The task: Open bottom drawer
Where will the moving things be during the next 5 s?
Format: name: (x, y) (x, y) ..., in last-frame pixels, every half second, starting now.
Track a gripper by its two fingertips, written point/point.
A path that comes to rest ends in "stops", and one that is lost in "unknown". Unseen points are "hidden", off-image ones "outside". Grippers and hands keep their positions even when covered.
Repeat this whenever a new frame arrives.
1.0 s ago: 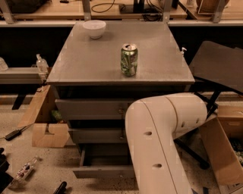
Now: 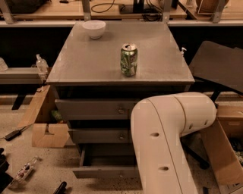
robot gripper: (149, 151)/(155, 151) (146, 154)/(152, 154) (147, 158)/(153, 158) (149, 164)/(155, 164) (150, 167)/(156, 167) (149, 169)/(155, 169) (149, 170)/(155, 170) (149, 170)/(155, 170) (149, 170)/(155, 170) (149, 170)/(155, 170) (148, 173)/(155, 173)

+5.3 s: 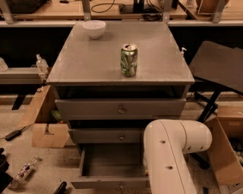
gray wooden drawer: (121, 163) (121, 163) (121, 163) (121, 163) (121, 163) (122, 165) (121, 169) (121, 172) stops
robot gripper: (148, 176)/(154, 176) (148, 176)/(154, 176) (148, 176)/(154, 176) (149, 175)/(155, 175) (150, 175)/(156, 175) (153, 180)/(159, 180) (154, 186)/(160, 186) (155, 189)/(161, 189) (155, 189)/(161, 189) (154, 189)/(161, 189) (152, 188)/(164, 189)

